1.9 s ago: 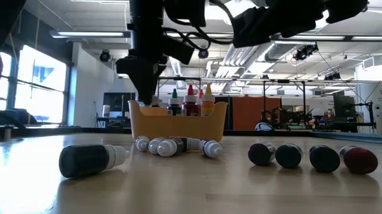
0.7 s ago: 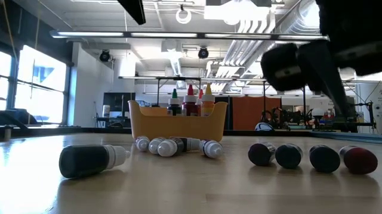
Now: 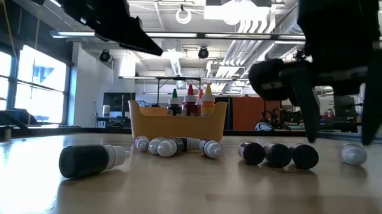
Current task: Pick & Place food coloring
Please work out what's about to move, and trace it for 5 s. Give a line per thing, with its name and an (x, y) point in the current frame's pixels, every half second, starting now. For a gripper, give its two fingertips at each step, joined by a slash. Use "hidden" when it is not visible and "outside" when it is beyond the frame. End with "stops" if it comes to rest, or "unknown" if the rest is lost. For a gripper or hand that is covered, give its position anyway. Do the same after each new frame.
red food coloring bottle: (353, 154) (307, 150) (292, 148) (283, 147) (282, 147) (283, 147) (277, 147) (219, 95) (175, 74) hidden hidden
robot's left gripper: (162, 51)/(158, 47) (161, 52)/(157, 48) (161, 53)/(157, 49) (161, 53)/(157, 49) (161, 53)/(157, 49) (161, 53)/(157, 49) (160, 53)/(156, 49) (161, 38)/(160, 34) (160, 32)/(160, 28) (161, 26)/(160, 20) (160, 28)/(159, 22)
robot's right gripper: (355, 138)/(309, 136) (318, 109)/(289, 109) (313, 145)/(285, 141) (298, 129)/(277, 130) (296, 127)/(280, 131) (297, 154)/(282, 154) (289, 158)/(279, 156) (208, 90)/(207, 89) (177, 75)/(178, 74) (174, 105)/(175, 102) (170, 93)/(169, 89)

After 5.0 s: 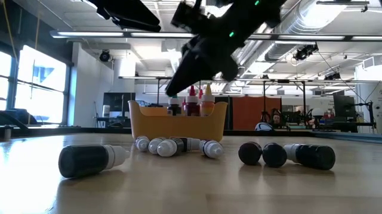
black food coloring bottle: (309, 156) (309, 156) (309, 156) (305, 155) (268, 133) hidden hidden hidden hidden hidden hidden
dark blue food coloring bottle: (275, 155) (275, 155) (273, 155) (270, 155) (264, 155) (262, 155) (263, 155) (264, 155) stops
dark bottle with red label: (250, 153) (250, 153) (248, 153) (239, 152) (232, 152) (230, 151) (228, 151) stops
robot's left gripper: (160, 28)/(159, 22) (158, 27)/(156, 18) (160, 25)/(157, 15) (159, 25)/(157, 15) (159, 25)/(157, 15) (159, 26)/(157, 16) (159, 26)/(156, 17) (158, 28)/(155, 19) (152, 40)/(147, 27) (157, 109)/(138, 116) (154, 132)/(135, 141)
robot's right gripper: (170, 93)/(169, 89) (304, 94)/(274, 99) (323, 123)/(285, 123) (315, 175)/(280, 169) (297, 159)/(278, 156) (174, 91)/(172, 87) (168, 98)/(166, 90) (260, 90)/(230, 85) (266, 91)/(236, 89) (283, 106)/(256, 105) (290, 109)/(263, 109)

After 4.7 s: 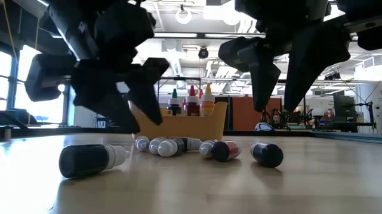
dark blue food coloring bottle: (266, 155) (266, 155) (267, 155) (267, 155) (267, 155) (267, 155) (267, 155) (270, 154) (250, 138) (214, 111) (177, 85)
small white-capped bottle: (143, 143) (143, 143) (139, 143) (138, 143) (154, 131) (175, 112) hidden hidden hidden hidden hidden
small white-capped bottle: (159, 145) (159, 145) (159, 145) (159, 145) (176, 145) (198, 144) (207, 144) (211, 144) stops
white-capped bottle with dark label: (171, 147) (171, 147) (171, 147) (171, 147) (180, 147) (187, 148) (184, 148) stops
small white-capped bottle: (187, 144) (187, 144) (187, 144) (187, 144) (199, 144) (212, 143) (221, 143) (224, 143) stops
robot's left gripper: (158, 123)/(137, 131) (151, 137)/(133, 144) (149, 137)/(128, 143) (146, 153)/(124, 160) (153, 146)/(146, 149) (178, 97)/(177, 101) (168, 104)/(168, 110) (169, 106)/(169, 111) (168, 108)/(169, 112) (171, 99)/(172, 101) (141, 42)/(143, 47)
robot's right gripper: (286, 107)/(260, 108) (290, 109)/(263, 109) (290, 109)/(263, 109) (290, 108)/(264, 110) (290, 109)/(264, 110) (290, 109)/(264, 110) (286, 106)/(255, 107) (296, 140)/(260, 135) (295, 168)/(264, 162) (257, 144)/(242, 140) (164, 76)/(161, 72)

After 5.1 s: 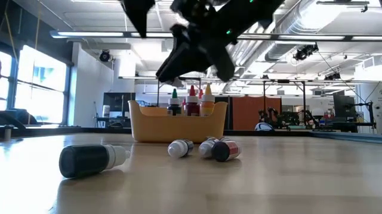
dark green food coloring bottle: (93, 160) (93, 160) (93, 160) (93, 160) (93, 160) (93, 160) (100, 156) (116, 142) (137, 110) (150, 76) hidden
robot's left gripper: (143, 35)/(145, 39) (141, 27)/(144, 30) (130, 35)/(132, 38) (143, 39)/(148, 25) (97, 104)/(107, 84) (94, 143)/(103, 133) (90, 174)/(92, 175) (103, 167)/(103, 168) (127, 101)/(128, 103) (145, 78)/(147, 82) (153, 89)/(156, 92)
robot's right gripper: (162, 78)/(160, 74) (164, 84)/(163, 80) (216, 109)/(201, 106) (247, 102)/(222, 103) (273, 99)/(242, 103) (298, 104)/(262, 108) (303, 109)/(267, 112) (303, 108)/(269, 113) (303, 108)/(269, 113) (339, 116)/(309, 120) (264, 62)/(256, 60)

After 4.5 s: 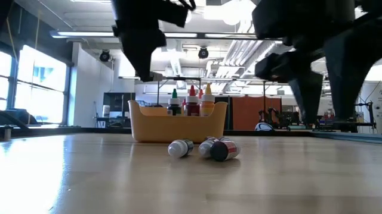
dark bottle with red label: (225, 151) (225, 151) (225, 151) (225, 151) (225, 151) (225, 151) (225, 151) (225, 151) (224, 151) (218, 141) (188, 106)
white-capped bottle with dark label: (181, 148) (181, 148) (181, 148) (181, 148) (181, 148) (181, 148) (181, 148) (181, 148) (180, 148) (177, 148) (173, 148)
white-capped purple bottle: (209, 149) (209, 149) (209, 149) (209, 149) (209, 149) (209, 149) (209, 149) (209, 149) (204, 148) (195, 148) (191, 147)
robot's left gripper: (145, 78)/(147, 82) (153, 89)/(156, 92) (152, 108)/(153, 112) (152, 108)/(154, 115) (147, 60)/(152, 62) (104, 25)/(104, 26) (117, 85)/(110, 88) (125, 93)/(121, 92) (124, 93)/(118, 92) (124, 93)/(117, 92) (126, 78)/(121, 73)
robot's right gripper: (339, 116)/(309, 120) (264, 62)/(256, 60) (277, 68)/(272, 65) (269, 58)/(264, 61) (271, 59)/(265, 62) (253, 50)/(249, 56) (234, 65)/(225, 68) (242, 139)/(222, 132) (236, 150)/(219, 143) (232, 157)/(223, 153) (184, 90)/(182, 86)

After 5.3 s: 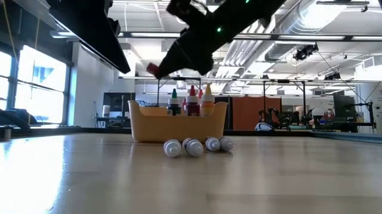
white-capped bottle with dark label: (173, 148) (172, 147) (171, 147) (171, 147) (171, 147) (171, 147) (172, 148) (172, 147) (170, 142) (175, 122) hidden
white-capped purple bottle: (192, 147) (189, 147) (189, 147) (189, 147) (189, 147) (189, 147) (198, 147) (215, 146) (215, 147) (218, 147) (220, 147)
robot's left gripper: (130, 72)/(126, 66) (130, 71)/(126, 65) (128, 72)/(125, 66) (138, 63)/(135, 51) (143, 63)/(140, 52) (162, 104)/(146, 112) (182, 140)/(168, 147) (179, 147)/(166, 156) (175, 149)/(169, 154) (175, 113)/(174, 118) (168, 98)/(167, 104)
robot's right gripper: (159, 74)/(160, 72) (162, 84)/(165, 83) (173, 80)/(172, 79) (236, 118)/(226, 114) (241, 118)/(225, 113) (244, 119)/(228, 115) (310, 130)/(294, 127) (300, 84)/(293, 80) (261, 40)/(263, 38) stops

